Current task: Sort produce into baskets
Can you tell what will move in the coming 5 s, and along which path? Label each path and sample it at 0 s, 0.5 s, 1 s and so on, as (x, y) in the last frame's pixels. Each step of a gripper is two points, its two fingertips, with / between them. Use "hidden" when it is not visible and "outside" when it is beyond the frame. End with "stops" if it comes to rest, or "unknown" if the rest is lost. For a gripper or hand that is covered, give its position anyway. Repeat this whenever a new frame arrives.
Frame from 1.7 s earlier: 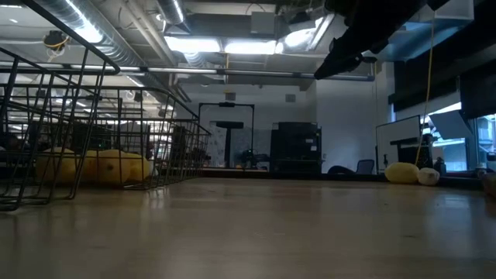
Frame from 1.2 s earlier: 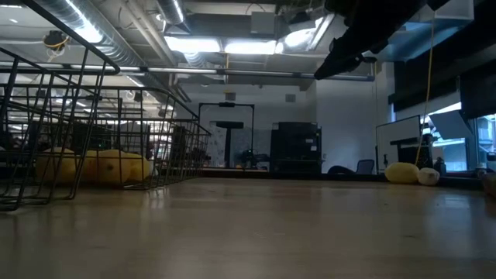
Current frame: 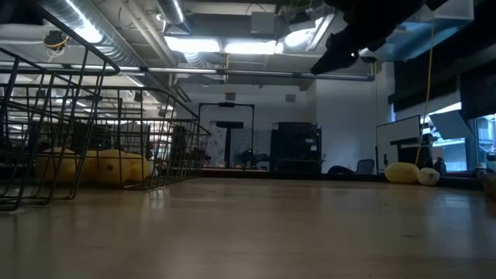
long reddish-brown vegetable: (490, 184) (490, 184) (490, 184) (490, 184) (465, 185) (424, 185) (397, 183) (395, 183) (388, 182) (376, 172) (326, 115)
robot's left gripper: outside (161, 5)/outside (200, 23)/outside (203, 31)/(201, 9) (204, 30)/(203, 7) (205, 29)/(204, 6) (206, 26)/(205, 3) (208, 26)/(207, 3) (215, 14)/outside stops
robot's right gripper: (327, 59)/(315, 73) (391, 68)/(378, 85) (470, 113)/(455, 128) outside outside (420, 161)/(413, 168) (402, 158)/(381, 153) (414, 178)/(392, 167) (414, 201)/(394, 188) (386, 181)/(380, 178) (330, 119)/(327, 120)

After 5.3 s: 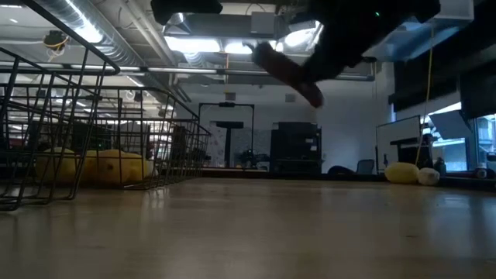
long reddish-brown vegetable: (288, 74) (275, 41) (262, 8) (260, 10) (250, 11) (239, 9) hidden hidden hidden hidden hidden
robot's left gripper: (223, 9)/outside (234, 16)/outside (253, 9)/outside outside outside outside outside outside outside outside outside
robot's right gripper: (294, 82)/(293, 86) (265, 29)/(266, 37) (266, 14)/(266, 23) (256, 17)/(256, 26) (265, 19)/(262, 34) (322, 45)/(313, 59) (321, 51)/(312, 64) (319, 53)/(312, 64) (317, 54)/(311, 65) stops

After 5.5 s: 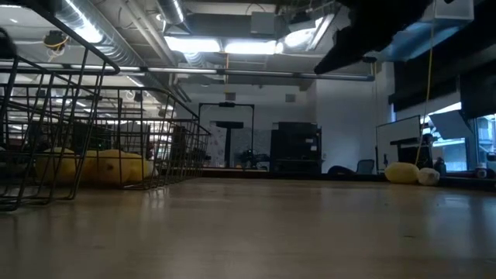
yellow potato: (402, 173) (402, 173) (402, 173) (402, 173) (402, 173) (402, 173) (403, 172) (407, 173) (405, 171) (367, 163) (317, 137)
robot's left gripper: outside (70, 11)/outside (158, 16)/outside (192, 7)/outside (198, 7)/outside (198, 7)/outside (200, 11)/outside (199, 11)/outside (200, 12)/outside (200, 12)/outside (198, 22)/(205, 4)
robot's right gripper: (325, 66)/(317, 74) (351, 75)/(346, 80) (355, 93)/(357, 90) (369, 117)/(376, 110) (383, 141)/(393, 136) (390, 159)/(405, 151) (388, 166)/(401, 155) (391, 177)/(402, 167) (397, 175)/(404, 167) (351, 160)/(360, 158) (305, 126)/(311, 132)

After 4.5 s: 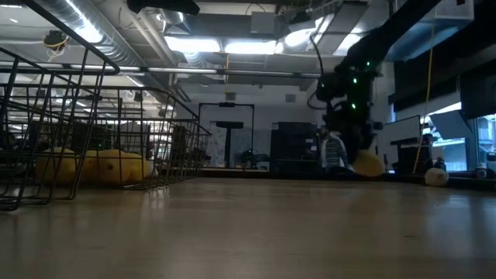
yellow potato: (367, 163) (317, 137) (275, 98) (239, 31) (236, 17) (232, 7) (228, 2) (221, 1) (195, 2) (155, 39) (123, 67)
robot's left gripper: (200, 12)/outside (198, 22)/(205, 4) (204, 45)/(214, 28) (206, 48)/(223, 19) (221, 43)/(237, 18) (232, 23)/outside (236, 15)/outside (226, 4)/outside (199, 11)/outside (154, 58)/(161, 47) (98, 91)/(112, 89)
robot's right gripper: (351, 160)/(360, 158) (305, 126)/(311, 132) (266, 77)/(267, 91) (238, 6)/(235, 28) outside/(230, 6) outside outside outside/(270, 13) (316, 60)/(309, 76) (324, 116)/(320, 122) (328, 129)/(324, 133)

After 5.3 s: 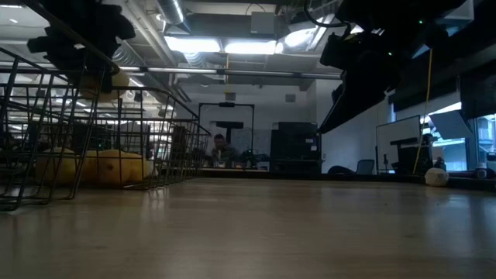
yellow potato: (104, 84) (101, 113) (99, 133) (105, 135) (111, 136) stops
robot's left gripper: (90, 94)/(107, 94) (83, 125)/(101, 125) (77, 145)/(96, 147) (83, 147)/(102, 147) (82, 143)/(104, 142) (133, 99)/(151, 84) (163, 96)/(178, 81) (176, 98)/(190, 85) (181, 93)/(192, 79) stops
robot's right gripper: (326, 127)/(322, 132) (326, 127)/(322, 131) (325, 128)/(322, 131) (324, 128)/(322, 131) (324, 128)/(322, 131) (325, 128)/(322, 131) (335, 143)/(340, 142) (380, 146)/(389, 136) (400, 151)/(412, 141) (418, 167)/(431, 157) (426, 177)/(438, 165)

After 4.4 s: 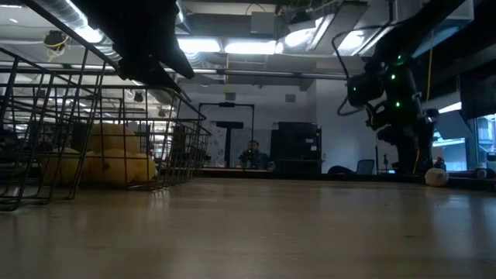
white garlic bulb: (436, 177) (436, 177) (430, 177) (415, 177) (417, 177) (385, 156) (353, 135) (322, 113) (298, 36) (295, 7) (301, 1)
robot's left gripper: (180, 93)/(192, 79) (181, 93)/(192, 79) (179, 92)/(190, 77) (179, 92)/(190, 77) (179, 92)/(190, 77) (179, 92)/(190, 77) (182, 90)/(193, 75) (212, 54)/(220, 32) (240, 38)/(248, 20) (270, 20)/(280, 9) (284, 13)/(292, 7)
robot's right gripper: (414, 163)/(427, 153) (423, 174)/(436, 163) (428, 181)/(439, 169) (424, 183)/(436, 173) (413, 184)/(424, 173) (412, 182)/(418, 176) (391, 171)/(395, 168) (318, 106)/(320, 113) (299, 26)/(292, 42) outside/(289, 8) outside

